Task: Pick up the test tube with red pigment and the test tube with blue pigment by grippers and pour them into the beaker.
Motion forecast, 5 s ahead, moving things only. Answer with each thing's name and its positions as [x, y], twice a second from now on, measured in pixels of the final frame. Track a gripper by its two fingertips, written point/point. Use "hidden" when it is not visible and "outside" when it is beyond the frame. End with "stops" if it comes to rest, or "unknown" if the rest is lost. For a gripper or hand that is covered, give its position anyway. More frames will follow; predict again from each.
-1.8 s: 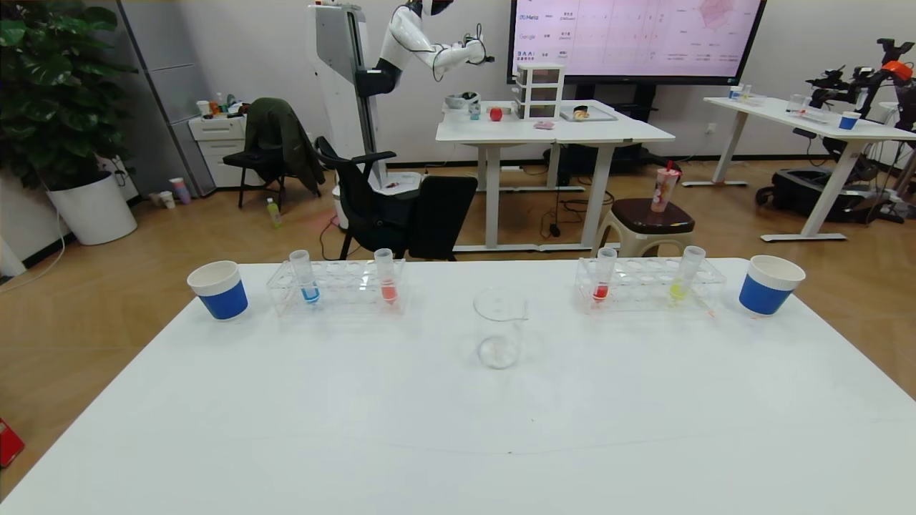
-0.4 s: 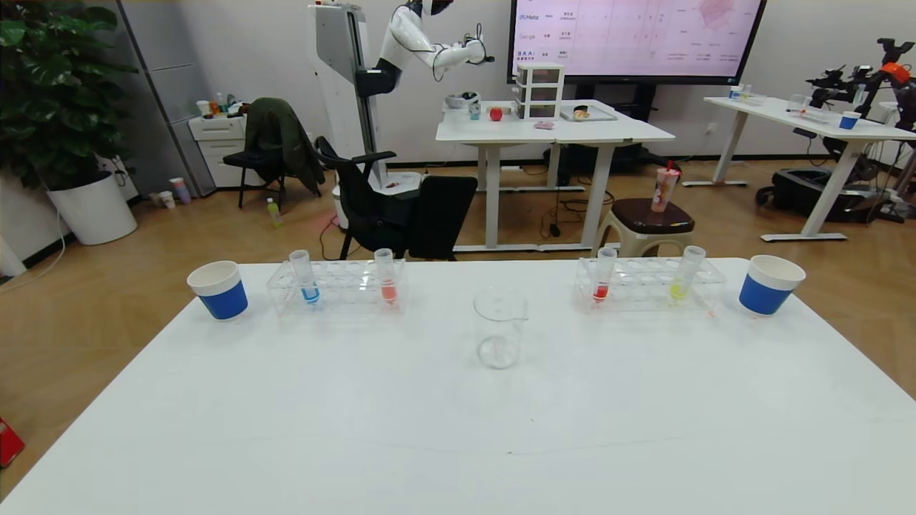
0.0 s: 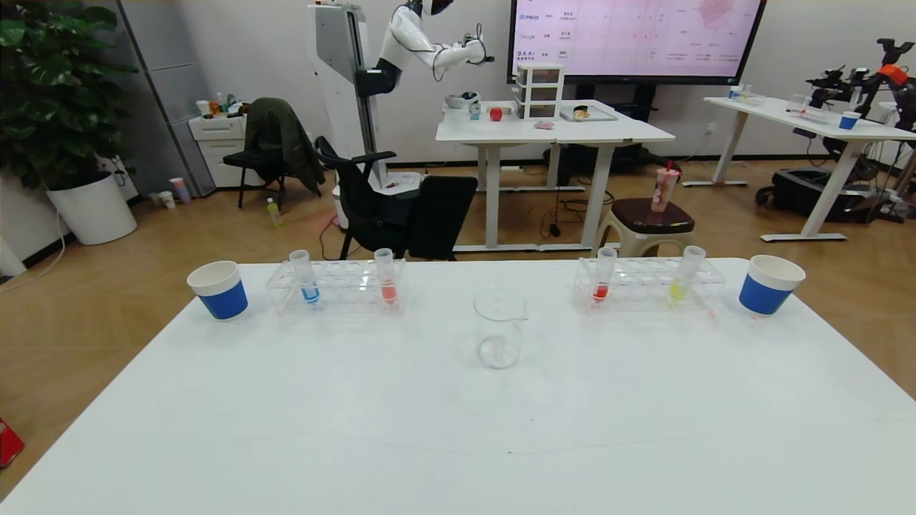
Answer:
test tube with red pigment: [604, 275] [604, 275] [604, 275] [604, 275] [604, 275] [604, 275] [604, 275] [605, 268] [606, 247] [595, 220] [556, 223]
robot's right gripper: outside [836, 259]/outside [658, 242]/[729, 236] [602, 264]/[663, 260] [591, 253]/[645, 251] [582, 254]/[634, 252] [600, 250]/[616, 249] [604, 248]/[618, 248] [609, 219]/[624, 218] [594, 189]/[609, 187] [538, 202]/[551, 191]

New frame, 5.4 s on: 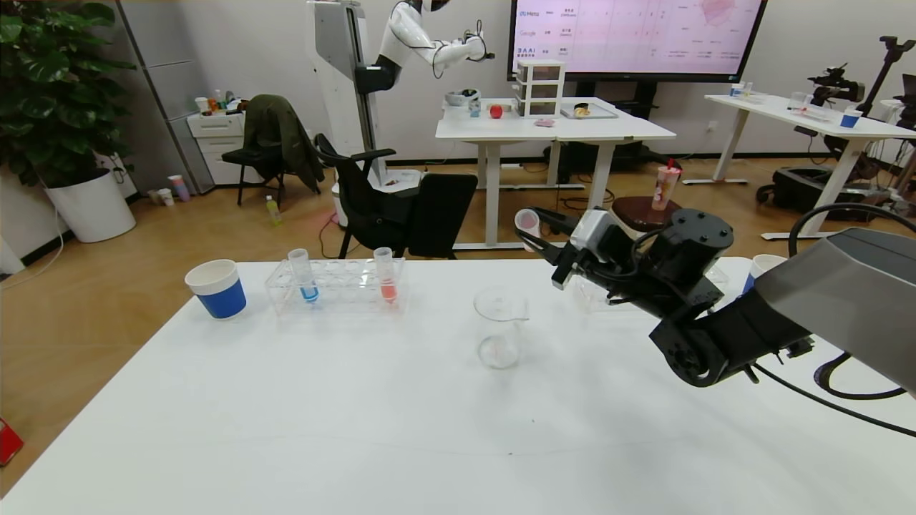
test tube with red pigment: [528, 229] [522, 234] [516, 239] [511, 243] [514, 246] [515, 245] [514, 246] [515, 245] [543, 205] [571, 207] [603, 225]
robot's right gripper: [519, 221]/[530, 205] [520, 234]/[528, 216] [508, 234]/[515, 216] [502, 253]/[507, 236] [505, 257]/[509, 242] [505, 257]/[509, 243] [502, 259]/[505, 247] [504, 262]/[506, 250] [524, 220]/[531, 204] [574, 176]/[591, 167] [592, 201]/[608, 197]

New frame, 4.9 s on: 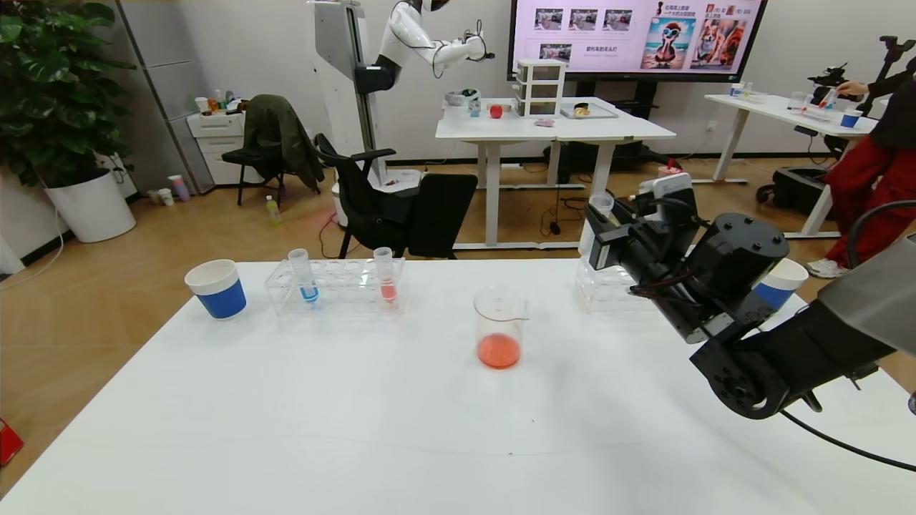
test tube with red pigment: [594, 226] [664, 218] [803, 197] [820, 220] [794, 257] [765, 276] [758, 278] stops
robot's right gripper: [589, 199]/[606, 196] [650, 195]/[668, 192] [816, 154]/[838, 155] [840, 191]/[860, 194] [799, 225]/[817, 228] [766, 238]/[812, 245] [744, 218]/[810, 226] [684, 183]/[751, 185] [809, 113]/[905, 118] outside outside

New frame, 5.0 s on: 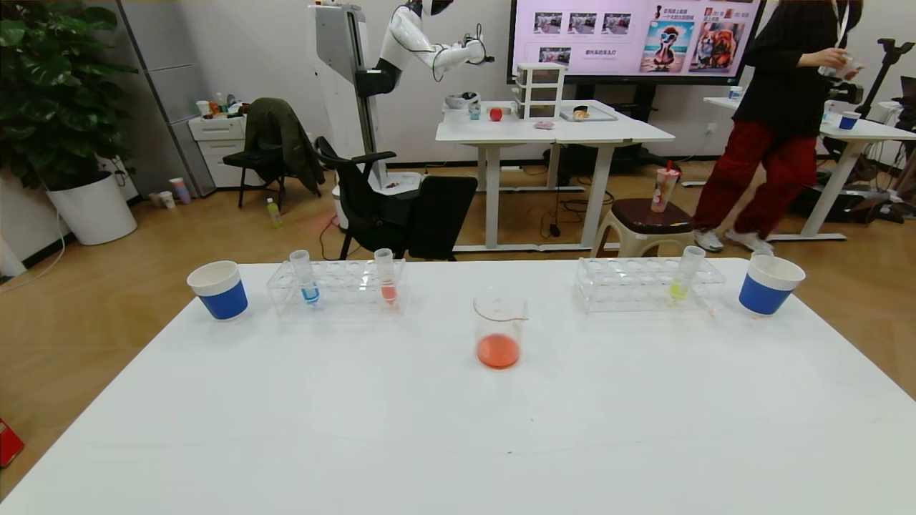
robot's left gripper: outside outside outside outside outside/[72, 379] [120, 236]/[213, 239] [204, 245]/[277, 248] [242, 266]/[306, 267] [262, 271]/[319, 271] [279, 259]/[325, 259] [301, 261]/[315, 260]

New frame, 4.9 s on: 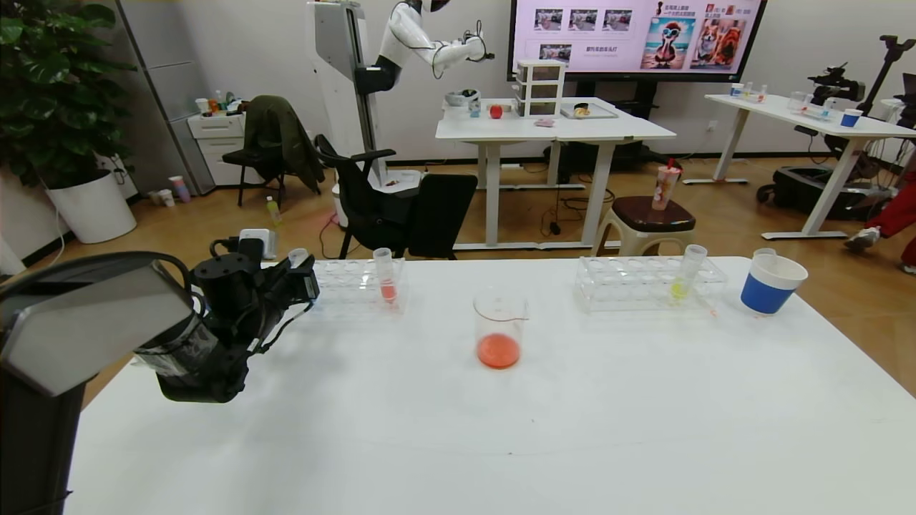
test tube with blue pigment: [305, 279] [304, 274] [298, 245] [344, 204] [414, 183] [458, 196] [481, 227] [484, 244] stops
robot's left gripper: [299, 259]/[313, 259] [302, 258]/[316, 258] [290, 227]/[305, 227] [318, 196]/[333, 197] [415, 150]/[431, 157] [475, 170]/[486, 185] [499, 215]/[505, 232] [502, 238]/[505, 253] [501, 243]/[503, 257] [502, 247]/[502, 260] [507, 251]/[506, 262]

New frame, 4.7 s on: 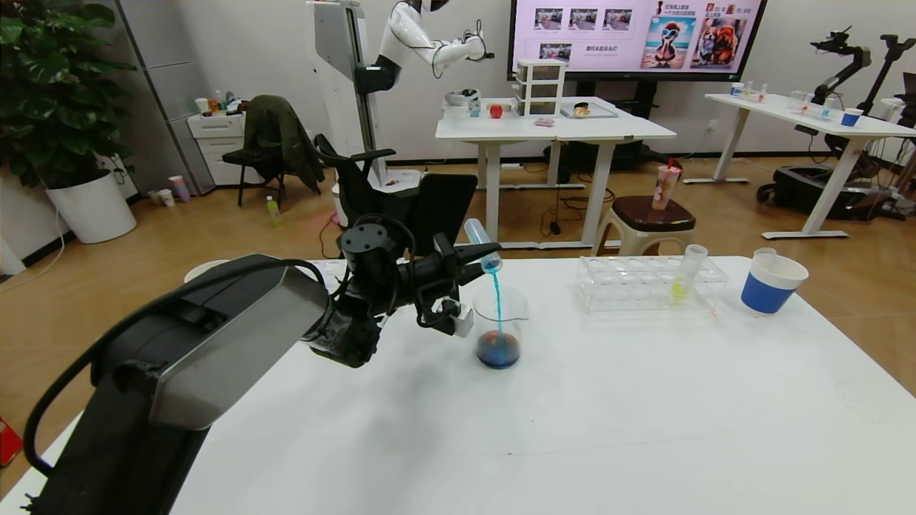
test tube with blue pigment: [482, 246] [484, 241] [470, 215] hidden [426, 209] [378, 211] [296, 215] [215, 219] [202, 249] [208, 272] [212, 280]
robot's left gripper: [503, 248]/[503, 260] [508, 253]/[507, 265] [493, 205]/[498, 221] [449, 165]/[465, 173] [432, 190]/[449, 190] [370, 177]/[387, 176] [219, 180]/[238, 178] [189, 194]/[208, 191] [191, 228]/[207, 225] [192, 251]/[216, 247] [172, 246]/[234, 236]

